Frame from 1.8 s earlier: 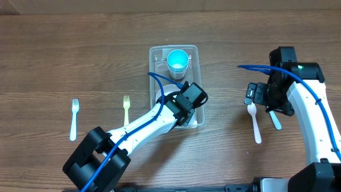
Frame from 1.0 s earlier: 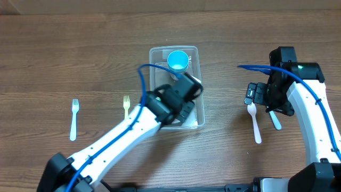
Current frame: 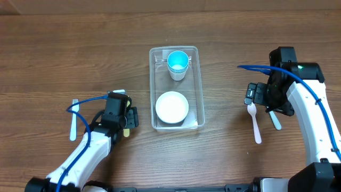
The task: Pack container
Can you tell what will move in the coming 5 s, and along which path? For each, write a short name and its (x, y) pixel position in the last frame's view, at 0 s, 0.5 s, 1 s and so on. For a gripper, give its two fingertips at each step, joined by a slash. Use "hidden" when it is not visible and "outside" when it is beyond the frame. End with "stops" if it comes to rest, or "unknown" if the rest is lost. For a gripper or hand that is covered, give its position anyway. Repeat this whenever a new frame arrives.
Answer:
yellow plastic fork: (126, 116) (128, 106) (129, 96) (134, 87) (151, 84) (159, 82) stops
light blue plastic fork: (74, 119) (74, 119) (74, 119) (74, 119) (74, 119) hidden (74, 119) (74, 119) (78, 118) (83, 116) (83, 116)
robot's left gripper: (115, 114)/(133, 113) (124, 111)/(131, 110) (130, 114)/(131, 113) (139, 75)/(140, 75) (160, 72)/(161, 72) (111, 74)/(139, 68) (60, 120)/(87, 105) (42, 162)/(61, 140) (47, 157)/(65, 136) (67, 144)/(87, 126) (68, 120)/(87, 104)

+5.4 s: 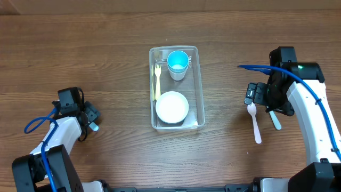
light blue plastic fork: (83, 116) (91, 103) (99, 91) (149, 65) (160, 78) (161, 81) stops
robot's left gripper: (74, 126)/(90, 111) (83, 116)/(86, 114) (89, 96)/(91, 95) (153, 59)/(156, 58) (147, 63)/(161, 60) (70, 79)/(94, 62) stops
robot's right gripper: (249, 102)/(277, 110) (249, 102)/(277, 110) (249, 102)/(277, 110) (249, 102)/(277, 110) (249, 102)/(277, 110) (249, 102)/(277, 110) (245, 106)/(272, 114) (244, 116)/(270, 122) (229, 122)/(252, 129) (242, 118)/(258, 124) (250, 119)/(254, 120)

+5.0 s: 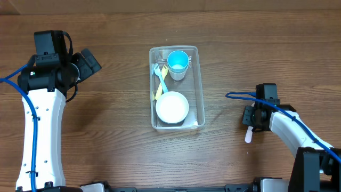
white plastic spoon: (251, 122) (236, 110) (210, 88) (198, 96) (189, 101) stops
light blue plastic fork: hidden hidden hidden hidden (270, 110) (269, 108) (268, 107) (266, 107) (263, 107) (258, 104) (241, 93)
robot's right gripper: (250, 119)/(254, 120) (246, 115)/(248, 116) (209, 85)/(210, 85) (192, 90)/(197, 88) (292, 92)/(311, 107) (265, 115)/(276, 128) (274, 118)/(274, 118) (270, 121)/(270, 121) (252, 100)/(267, 104) (260, 107)/(262, 108) (231, 83)/(233, 83)

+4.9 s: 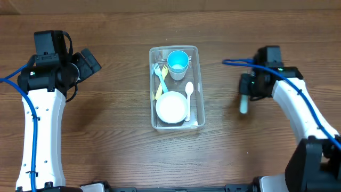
light blue plastic fork: (246, 92) (222, 96) (199, 101) (185, 103) stops
robot's right gripper: (244, 89)/(247, 90) (193, 80)/(196, 80) (183, 81)/(208, 78) (234, 83)/(262, 89) (234, 83)/(262, 89) (234, 83)/(262, 89) (234, 83)/(262, 89) (234, 83)/(262, 89) (267, 105)/(306, 99) (239, 107)/(269, 101) (234, 110)/(262, 106)

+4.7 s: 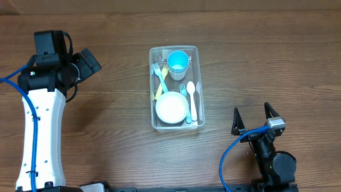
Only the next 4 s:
robot's left gripper: (70, 79)/(94, 62) (70, 79)/(94, 62) (67, 78)/(92, 61) (33, 160)/(72, 162) (69, 114)/(101, 111) (90, 111)/(119, 112) stops

